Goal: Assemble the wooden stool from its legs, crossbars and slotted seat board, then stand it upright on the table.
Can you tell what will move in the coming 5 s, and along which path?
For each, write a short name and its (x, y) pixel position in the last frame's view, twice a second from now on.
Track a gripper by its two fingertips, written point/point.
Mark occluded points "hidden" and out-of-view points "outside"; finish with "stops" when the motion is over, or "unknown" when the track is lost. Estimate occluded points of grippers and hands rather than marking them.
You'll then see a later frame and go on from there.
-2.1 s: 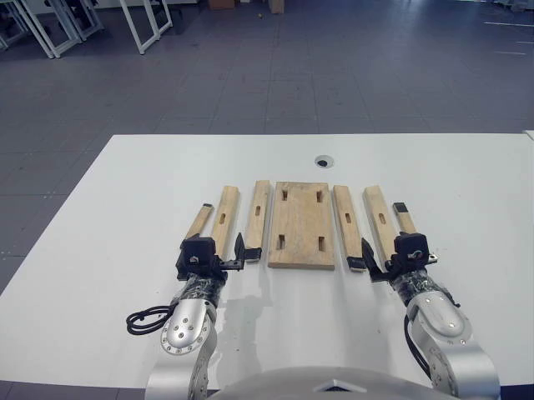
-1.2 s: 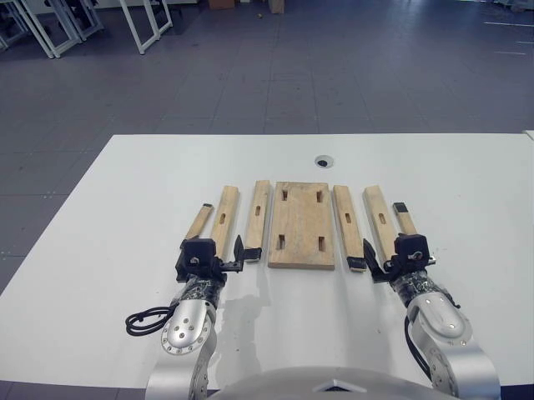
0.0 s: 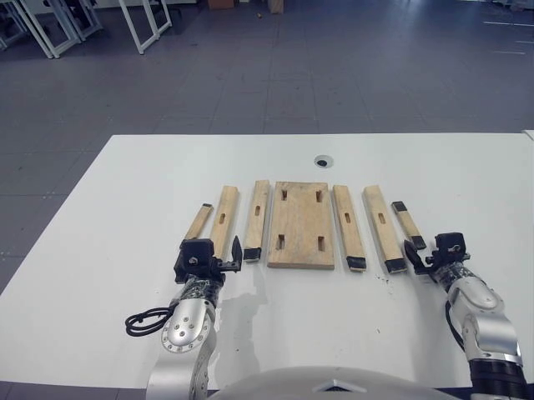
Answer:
short crossbar with black ends: (408, 225) (406, 225) (385, 138) (299, 179) (282, 190) (281, 192) (261, 197) (211, 202) (212, 205) stops
left gripper: (194, 237)/(236, 236) (194, 237)/(236, 236) (254, 176)/(281, 168) (259, 165)/(283, 149) (264, 166)/(283, 151) (268, 171)/(283, 158) (248, 171)/(262, 165) (194, 167)/(209, 173) (198, 171)/(214, 177) (198, 173)/(213, 178) (199, 177)/(213, 182)
right gripper: (405, 240)/(439, 236) (400, 236)/(419, 233) (382, 154)/(400, 150) (302, 196)/(316, 187) (285, 207)/(298, 195) (284, 210)/(296, 197) (290, 217)/(307, 202) (306, 230)/(335, 213) (306, 228)/(335, 212) (306, 228)/(335, 211) (308, 224)/(337, 207)

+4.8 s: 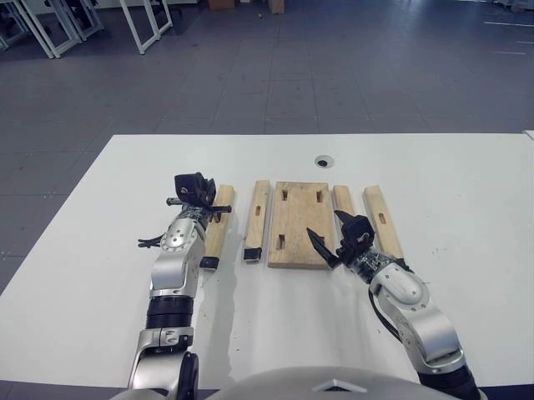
short crossbar with black ends: (209, 205) (211, 211) (212, 210) (212, 212) (212, 214) (212, 214) (212, 214) (197, 117) (258, 106) (280, 126) (292, 132)
slotted wooden leg: (218, 227) (222, 238) (222, 238) (222, 240) (223, 243) (223, 243) (223, 243) (237, 149) (310, 132) (328, 155) (337, 163)
left gripper: (199, 173)/(213, 178) (199, 183)/(213, 188) (180, 162)/(210, 163) (179, 154)/(215, 153) (190, 153)/(225, 153) (201, 246)/(240, 248) (208, 258)/(234, 259) (225, 182)/(245, 178) (275, 183)/(291, 180) (287, 206)/(300, 205) (277, 210)/(295, 213)
right gripper: (306, 227)/(335, 210) (311, 219)/(340, 203) (312, 216)/(342, 201) (314, 215)/(343, 200) (315, 215)/(344, 201) (318, 223)/(348, 208) (335, 200)/(366, 192) (317, 178)/(334, 182) (309, 139)/(305, 161) (304, 152)/(299, 164) (313, 161)/(311, 169)

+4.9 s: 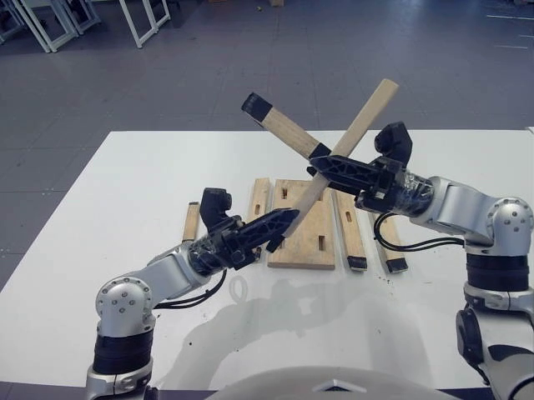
slotted wooden seat board: (301, 224) (301, 224) (286, 253) (271, 281) (271, 287) (272, 288) (275, 283) (279, 278) (287, 276) (295, 273) (298, 272)
short crossbar with black ends: (287, 131) (311, 137) (309, 168) (307, 200) (312, 192) (320, 195) (308, 200) (300, 200) (307, 194) (314, 189) (321, 190)
slotted wooden leg: (333, 163) (351, 163) (349, 191) (347, 219) (351, 211) (360, 217) (349, 217) (342, 212) (349, 205) (357, 197) (363, 199)
slotted wooden leg: (349, 227) (349, 227) (349, 227) (349, 227) (349, 227) (349, 227) (349, 227) (351, 228) (356, 228) (360, 228) (362, 228)
left gripper: (285, 211)/(300, 211) (244, 208)/(276, 221) (239, 228)/(259, 250) (234, 248)/(242, 278) (234, 251)/(241, 283) (235, 251)/(242, 283) (242, 249)/(245, 282) (247, 249)/(251, 283) (244, 251)/(259, 286) (241, 252)/(267, 289) (240, 250)/(271, 282)
right gripper: (310, 161)/(307, 169) (327, 162)/(328, 171) (323, 195)/(329, 197) (320, 228)/(330, 222) (321, 224)/(334, 216) (328, 230)/(341, 221) (319, 232)/(333, 220) (324, 225)/(340, 209) (356, 207)/(376, 191) (387, 189)/(411, 172) (390, 197)/(418, 184)

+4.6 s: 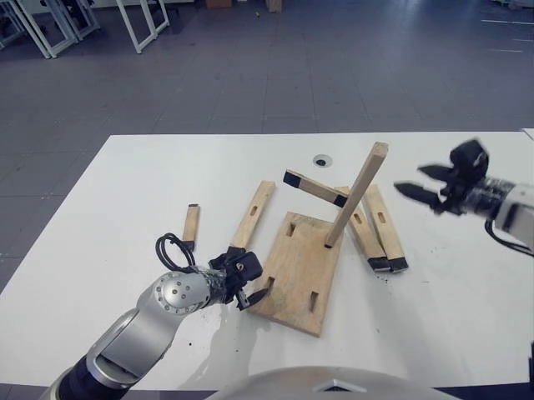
short crossbar with black ends: (315, 188) (322, 190) (330, 192) (334, 193) stops
slotted wooden leg: (358, 196) (365, 200) (371, 204) (375, 206) stops
slotted wooden leg: (385, 228) (385, 228) (386, 228) (386, 228) (386, 228) (388, 189) (391, 125) (395, 60) (310, 110) (257, 149) (227, 156)
left gripper: (240, 252)/(269, 289) (240, 249)/(272, 281) (240, 246)/(275, 272) (239, 242)/(277, 265) (237, 238)/(276, 258) (240, 216)/(277, 231) (247, 182)/(277, 189) (255, 148)/(278, 147) (282, 150)/(286, 148) (299, 157)/(292, 156) (265, 155)/(259, 152)
right gripper: (394, 185)/(418, 168) (390, 200)/(417, 188) (385, 214)/(417, 207) (382, 226)/(415, 222) (380, 232)/(411, 229) (383, 201)/(411, 197) (387, 144)/(413, 140) (392, 88)/(416, 82) (337, 164)/(353, 149) (303, 215)/(313, 193) (343, 207)/(340, 187)

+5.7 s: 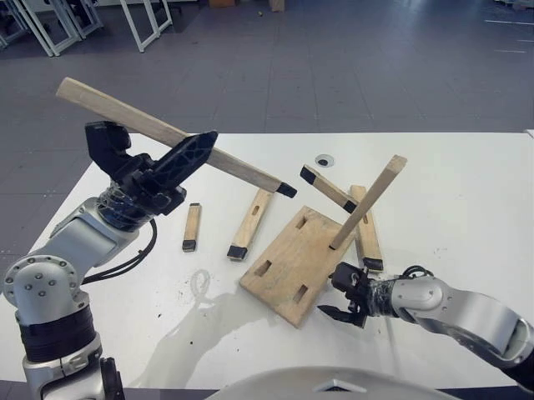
slotted wooden seat board: (297, 264) (295, 262) (295, 262) (295, 262) (295, 262) (295, 264) (320, 271) (336, 273) stops
short crossbar with black ends: (329, 189) (329, 188) (330, 188) (330, 188) (330, 188) (329, 188) (321, 192) (316, 194) stops
slotted wooden leg: (369, 202) (369, 202) (369, 203) (369, 203) (369, 203) (369, 203) (361, 191) (355, 183) stops
slotted wooden leg: (175, 139) (189, 142) (203, 140) (209, 162) (215, 158) (217, 155) (231, 181) (247, 199) (259, 202) (264, 205) (267, 202)
left gripper: (212, 138)/(217, 132) (228, 141)/(233, 135) (239, 138)/(245, 133) (240, 158)/(248, 162) (247, 155)/(254, 158) (250, 152)/(257, 155) (259, 180)/(268, 188) (271, 200)/(280, 213) (282, 202)/(290, 219) (285, 204)/(292, 222) (286, 203)/(293, 220)
right gripper: (317, 307)/(329, 276) (303, 281)/(315, 248) (289, 294)/(298, 262) (317, 288)/(319, 251) (300, 292)/(303, 258) (297, 291)/(301, 258) (337, 286)/(331, 253) (361, 282)/(351, 250) (364, 284)/(353, 252) (363, 283)/(351, 252) (348, 267)/(342, 239)

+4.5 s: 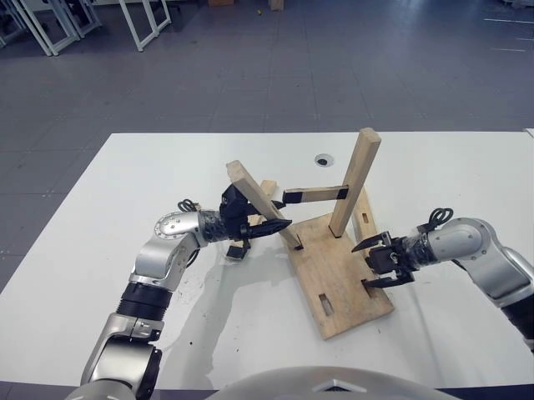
slotted wooden seat board: (336, 273) (334, 274) (331, 274) (328, 274) (327, 275) (325, 274) (321, 274) stops
slotted wooden leg: (264, 205) (267, 202) (269, 198) (271, 196) (276, 199) (275, 198) (273, 197) (272, 196) (273, 195) stops
left gripper: (285, 204)/(292, 222) (286, 203)/(293, 220) (287, 201)/(294, 218) (289, 201)/(295, 217) (292, 205)/(299, 220) (290, 204)/(297, 219) (286, 201)/(294, 219) (276, 201)/(286, 220) (241, 216)/(255, 227) (207, 231)/(225, 234) (179, 242)/(200, 239)
right gripper: (363, 283)/(351, 252) (348, 267)/(342, 239) (333, 251)/(333, 225) (318, 230)/(325, 209) (304, 190)/(320, 177) (322, 200)/(336, 189) (347, 223)/(357, 212) (364, 240)/(371, 229) (348, 237)/(356, 227) (332, 233)/(341, 224) (320, 230)/(330, 222)

